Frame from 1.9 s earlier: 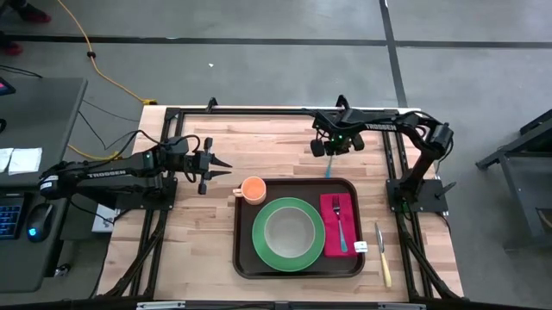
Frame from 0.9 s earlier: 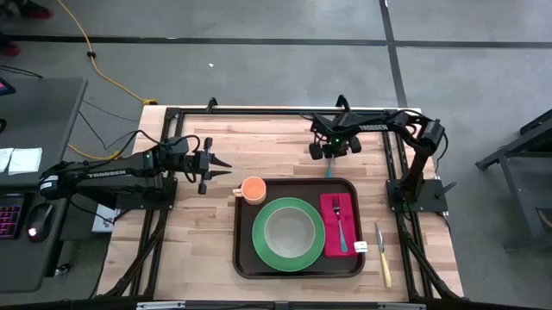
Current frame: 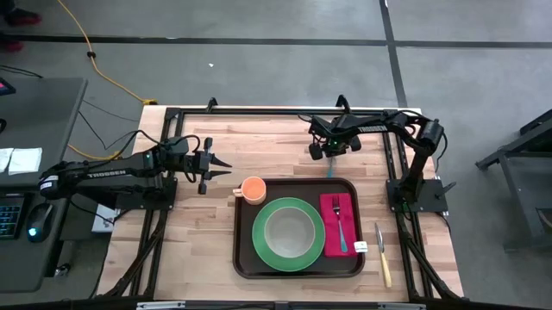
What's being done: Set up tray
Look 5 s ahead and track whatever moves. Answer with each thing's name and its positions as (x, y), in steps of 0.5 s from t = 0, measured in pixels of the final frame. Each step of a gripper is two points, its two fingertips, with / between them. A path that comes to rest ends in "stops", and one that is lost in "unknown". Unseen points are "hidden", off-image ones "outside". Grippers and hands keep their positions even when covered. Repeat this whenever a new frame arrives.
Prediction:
spoon with teal handle: (332, 155) (334, 156) (333, 154) (331, 151) (330, 145) (329, 143) (328, 149) (326, 161) (325, 174) (327, 188) (328, 200)
robot's right gripper: (331, 153)/(333, 152) (331, 152)/(331, 152) (330, 151)/(330, 151) (327, 147)/(327, 147) (325, 139)/(325, 139) (327, 140)/(327, 140) (324, 145)/(324, 145) (321, 156)/(321, 156) (320, 168)/(320, 168) (323, 180)/(323, 180) (323, 193)/(324, 193)

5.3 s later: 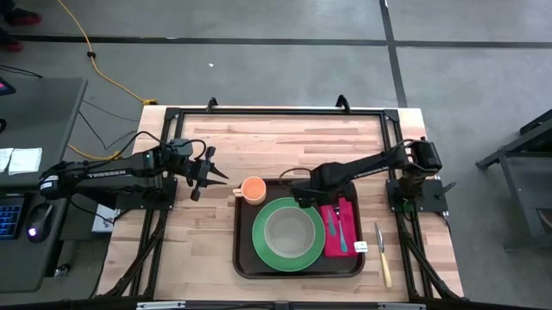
spoon with teal handle: (329, 208) (329, 213) (329, 217) stops
robot's right gripper: (325, 200)/(325, 200) (326, 205)/(326, 205) (327, 211)/(327, 211) (327, 209)/(327, 209) (329, 212)/(329, 212) (328, 215)/(328, 215) (326, 215)/(328, 215) (326, 215)/(329, 215) (324, 208)/(328, 208) (340, 205)/(344, 204) (358, 220)/(362, 219)

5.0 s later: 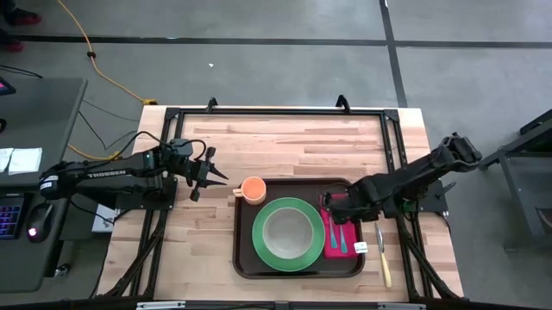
robot's right gripper: (358, 220)/(362, 219) (371, 236)/(375, 235) (376, 248)/(381, 247) (371, 253)/(375, 252) (375, 255)/(379, 255) (378, 257)/(382, 256) (384, 259)/(388, 258) (384, 251)/(388, 249) (380, 253)/(384, 251) stops

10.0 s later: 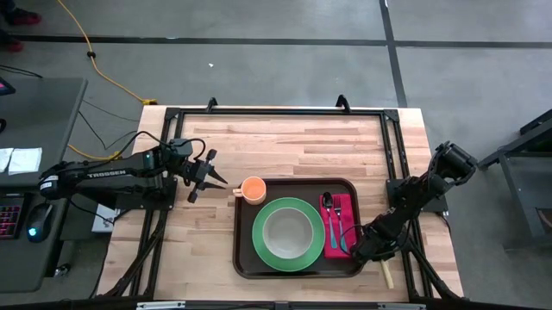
knife with cream handle: (383, 258) (383, 257) (387, 248) (383, 244) (376, 238) (365, 232) (358, 227) (352, 223) (347, 220) stops
robot's right gripper: (379, 257)/(380, 257) (380, 257)/(381, 257) (384, 252)/(385, 252) (381, 248)/(382, 248) (373, 242)/(374, 242) (361, 235)/(363, 235) (347, 225)/(348, 225) (344, 220)/(345, 220) stops

